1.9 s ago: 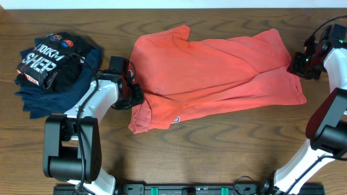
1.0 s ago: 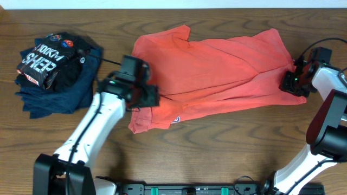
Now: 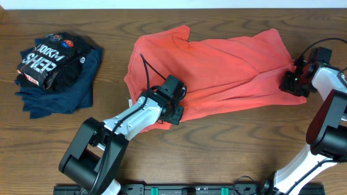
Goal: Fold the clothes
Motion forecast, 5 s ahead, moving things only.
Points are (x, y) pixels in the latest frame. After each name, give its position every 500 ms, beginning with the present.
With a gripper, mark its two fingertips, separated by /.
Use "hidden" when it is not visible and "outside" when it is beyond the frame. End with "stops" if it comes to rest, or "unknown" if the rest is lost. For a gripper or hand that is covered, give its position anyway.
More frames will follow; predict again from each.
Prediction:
coral red T-shirt: (206, 76) (206, 76) (206, 76) (206, 76) (206, 76) (206, 76) (206, 79) (203, 90) (203, 94) (203, 99) (202, 100)
robot's left gripper: (173, 115)/(175, 116) (168, 97)/(168, 97) (153, 87)/(164, 89) (151, 89)/(168, 91) (136, 103)/(154, 102) (129, 118)/(150, 117) (129, 117)/(147, 116) (126, 134)/(127, 134) (124, 135)/(125, 135) (106, 133)/(131, 131) (115, 82)/(142, 82)
robot's right gripper: (280, 87)/(285, 89) (280, 87)/(285, 89) (280, 87)/(285, 89) (281, 88)/(285, 89) (281, 85)/(288, 87) (287, 93)/(299, 98) (290, 99)/(298, 103) (296, 120)/(296, 120) (296, 127)/(296, 127) (297, 113)/(315, 125) (279, 95)/(301, 110)

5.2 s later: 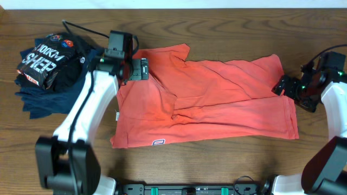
coral red T-shirt: (202, 100) (202, 100) (202, 100) (202, 100) (202, 100) (202, 100) (202, 100) (202, 100) (203, 100) (205, 104) (205, 114)
robot's left gripper: (117, 70)/(143, 69) (118, 75)/(144, 74) (121, 42)/(145, 40) (131, 51)/(152, 49) (144, 56)/(146, 56) (145, 60)/(146, 59) (145, 61)/(146, 60) (145, 61)/(146, 61) (136, 60)/(137, 60) (132, 70)/(132, 70) (131, 103)/(131, 103)
robot's right gripper: (273, 89)/(296, 102) (272, 89)/(295, 100) (271, 90)/(294, 101) (271, 90)/(294, 101) (273, 89)/(292, 99) (274, 61)/(296, 69) (257, 47)/(279, 51) (264, 58)/(273, 59) (286, 64)/(286, 64) (299, 84)/(299, 84) (303, 98)/(303, 98)

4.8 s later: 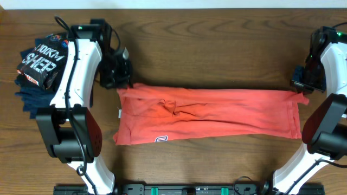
robot's left gripper: (131, 90)/(132, 90) (132, 116)/(132, 115) (125, 121)/(137, 118) (124, 113)/(137, 110) (136, 93)/(149, 92) (159, 86)/(171, 86) (161, 94)/(165, 94) (175, 101)/(176, 101) (184, 111)/(189, 112) (171, 96)/(182, 99) (137, 86)/(152, 85)
robot's right gripper: (301, 94)/(301, 94) (301, 106)/(301, 106) (288, 113)/(312, 121) (284, 110)/(311, 120) (290, 115)/(314, 131) (288, 113)/(312, 129) (287, 113)/(311, 128) (287, 112)/(311, 128) (287, 112)/(311, 128) (285, 113)/(309, 126) (278, 119)/(299, 127)

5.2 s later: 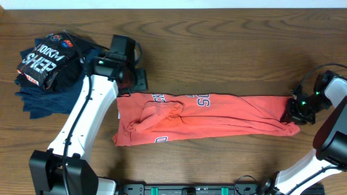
coral red T-shirt: (202, 117) (210, 113) (205, 114) (200, 115) (197, 115) (197, 114) (197, 114) (197, 114) (198, 114) (193, 114) (182, 108)
robot's left gripper: (130, 86)/(144, 84) (118, 90)/(132, 86) (115, 91)/(130, 87) (115, 91)/(130, 87) (115, 92)/(130, 87) (114, 93)/(131, 87) (118, 106)/(141, 98) (133, 126)/(154, 119) (146, 128)/(163, 120) (148, 124)/(148, 124) (126, 89)/(126, 89)
robot's right gripper: (282, 121)/(284, 122) (300, 105)/(300, 105) (278, 93)/(278, 93) (237, 99)/(237, 99) (217, 112)/(227, 109) (219, 106)/(229, 104) (248, 97)/(276, 102) (255, 97)/(283, 104) (255, 98)/(283, 104) (257, 98)/(286, 106) (262, 99)/(291, 107)

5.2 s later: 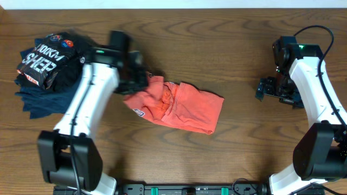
coral red T-shirt: (177, 105) (188, 108) (194, 109) (192, 110) (192, 110) (192, 110) (202, 108) (217, 104) stops
robot's left gripper: (146, 88)/(147, 88) (192, 112)/(193, 112) (198, 114)/(202, 116) (189, 104)/(203, 109) (144, 75)/(162, 76) (155, 77)/(171, 78) (154, 99)/(167, 100) (150, 112)/(159, 112) (166, 69)/(187, 72) (182, 84)/(201, 89) (181, 99)/(196, 101)
robot's right gripper: (263, 100)/(292, 107) (263, 101)/(292, 108) (263, 100)/(292, 108) (260, 99)/(289, 105) (216, 87)/(231, 86) (193, 107)/(202, 105) (201, 116)/(218, 112) (214, 92)/(236, 86) (231, 91)/(255, 86) (228, 108)/(249, 108) (223, 102)/(245, 102)

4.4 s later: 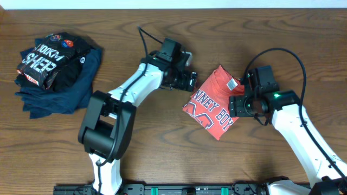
coral red T-shirt: (217, 102) (216, 103) (216, 104) (216, 108) (216, 108) (219, 111) (222, 114) (188, 87) (134, 47) (80, 35) (48, 41)
robot's left gripper: (179, 82)/(198, 86) (182, 95)/(198, 98) (183, 112)/(194, 110) (175, 110)/(194, 109) (183, 81)/(204, 85) (194, 89)/(211, 94) (210, 98)/(217, 101) (185, 76)/(186, 76) (120, 34)/(121, 34) (64, 26)/(65, 25) (28, 36)/(30, 36)
robot's right gripper: (229, 107)/(250, 107) (224, 107)/(245, 107) (222, 91)/(246, 90) (235, 92)/(260, 93) (238, 99)/(263, 101) (238, 100)/(263, 102) (238, 103)/(263, 106) (240, 106)/(265, 109) (240, 107)/(265, 110) stops

